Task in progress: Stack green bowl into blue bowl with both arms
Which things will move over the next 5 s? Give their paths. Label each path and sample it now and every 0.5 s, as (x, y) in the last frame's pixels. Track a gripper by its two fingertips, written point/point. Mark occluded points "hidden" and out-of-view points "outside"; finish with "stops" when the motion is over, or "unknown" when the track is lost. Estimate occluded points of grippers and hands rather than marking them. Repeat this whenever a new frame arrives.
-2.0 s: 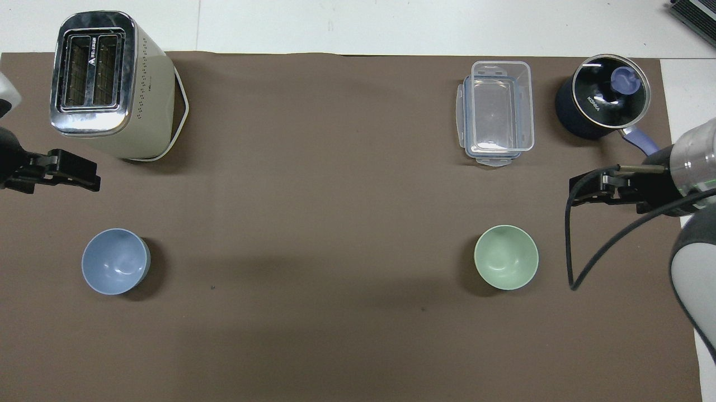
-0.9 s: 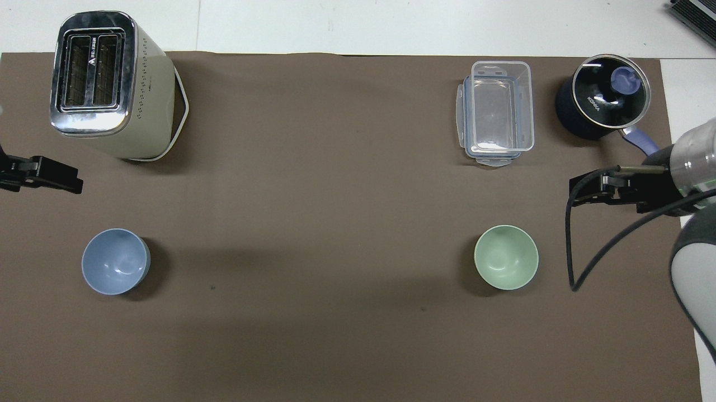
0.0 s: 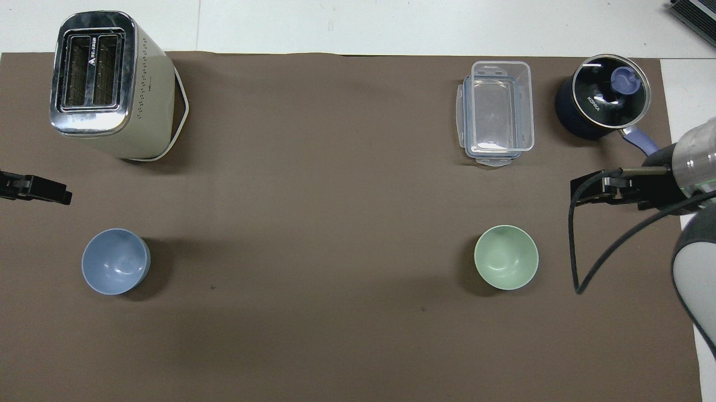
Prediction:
blue bowl: (115, 261) (115, 261) (115, 261) (115, 261) (115, 258) (107, 248) (107, 240) (147, 236) (215, 244) (283, 266) (317, 289)
robot's left gripper: (64, 197)/(12, 193) (77, 217)/(31, 214) (90, 238)/(48, 234) (109, 251)/(70, 247) (101, 253)/(93, 252) (82, 244)/(80, 244) (65, 234)/(62, 234) (107, 230)/(105, 229) (187, 233)/(185, 233) (258, 259)/(256, 259) (294, 284)/(292, 284)
robot's right gripper: (640, 202)/(575, 199) (640, 201)/(576, 198) (643, 201)/(579, 198) (643, 201)/(579, 198) (646, 201)/(582, 197) (648, 201)/(584, 197) (648, 201)/(584, 197) (650, 201)/(586, 197) (654, 201)/(590, 196) stops

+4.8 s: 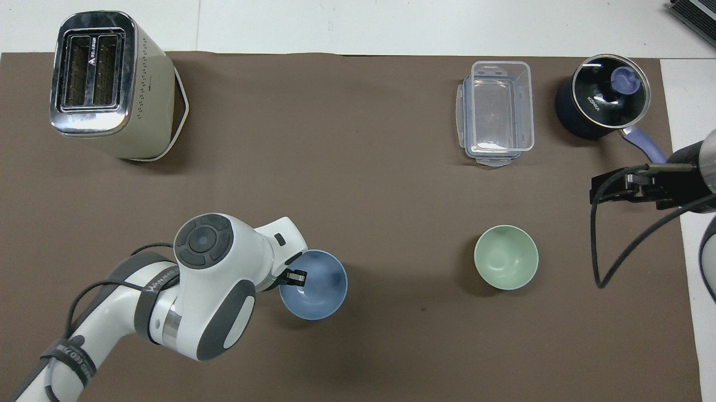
green bowl: (506, 257) (506, 257) (506, 257) (506, 257) (506, 257) (506, 257) (506, 257) (504, 254) (482, 254) (411, 272) (356, 286)
robot's left gripper: (284, 275)/(282, 275) (298, 286)/(293, 285) (301, 267)/(262, 264) (232, 210)/(186, 216) (150, 174)/(99, 180) (95, 189)/(37, 191) (93, 184)/(35, 182) stops
robot's right gripper: (659, 201)/(595, 197) (659, 202)/(595, 197) (648, 199)/(587, 196) (618, 212)/(566, 213) (583, 231)/(539, 232) (568, 241)/(527, 242) (554, 247)/(523, 249) (534, 247)/(532, 247) (524, 247)/(522, 247) (449, 264)/(447, 264) (377, 289)/(375, 289)

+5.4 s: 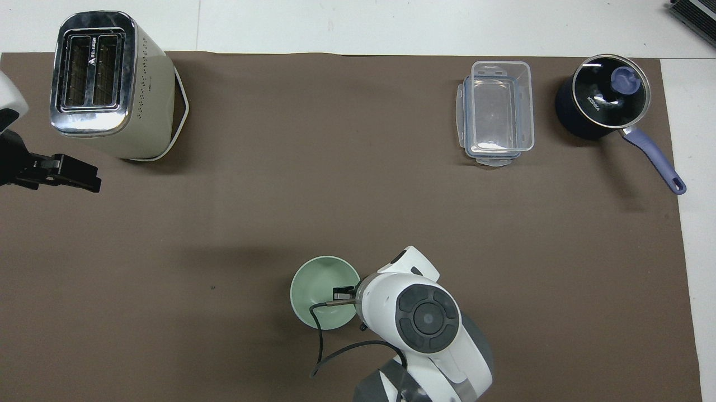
robot's right gripper: (364, 290)/(362, 290) (361, 295)/(359, 295) (359, 295)/(357, 295) (360, 296)/(355, 296) (365, 293)/(348, 293) (412, 266)/(371, 261) (516, 223)/(471, 213) (619, 202)/(567, 192) (687, 184)/(619, 175) (691, 173)/(622, 165) (683, 182)/(615, 174)

